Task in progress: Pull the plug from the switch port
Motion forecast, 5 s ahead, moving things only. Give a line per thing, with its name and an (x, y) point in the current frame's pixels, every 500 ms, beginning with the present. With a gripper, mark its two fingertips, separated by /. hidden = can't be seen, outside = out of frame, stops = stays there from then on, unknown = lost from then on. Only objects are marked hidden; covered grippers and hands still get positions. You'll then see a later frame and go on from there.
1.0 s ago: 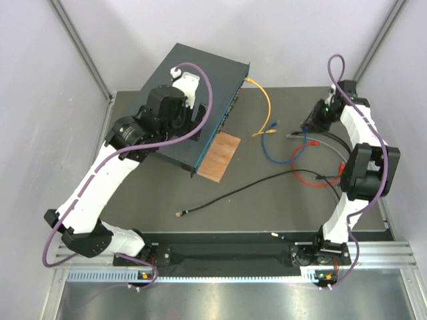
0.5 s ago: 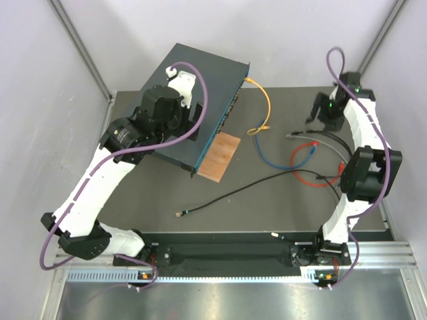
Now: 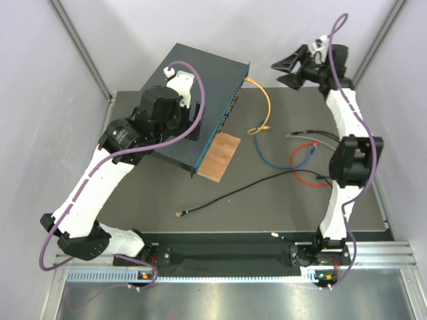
robot's right gripper: (271, 68)/(276, 79) (245, 71)/(247, 79) (248, 76)/(249, 83) (247, 78)/(248, 81) (245, 76)/(245, 80) (245, 78)/(245, 80) (244, 78)/(245, 80) (243, 79)/(244, 82) (242, 77)/(243, 79) (243, 79)/(243, 79) (247, 82)/(247, 82)

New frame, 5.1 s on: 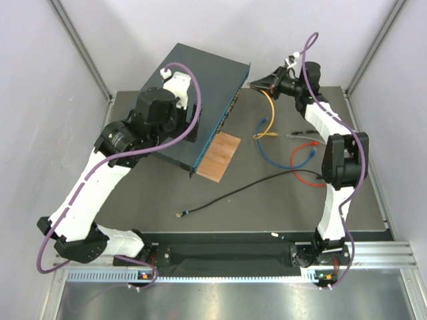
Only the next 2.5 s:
yellow network cable: (266, 115) (275, 119) (305, 151) (307, 153) (302, 150) (302, 150)
blue network cable: (282, 149) (284, 149) (308, 157) stops
robot's left gripper: (171, 116)/(196, 125) (170, 117)/(196, 125) (171, 116)/(196, 124) (172, 117)/(198, 124) (180, 120)/(205, 123) (161, 149)/(183, 149)
robot's right gripper: (250, 85)/(250, 85) (265, 93)/(265, 93) (306, 138)/(308, 139) (309, 133)/(330, 141) (300, 119)/(325, 124) (276, 146)/(300, 149)

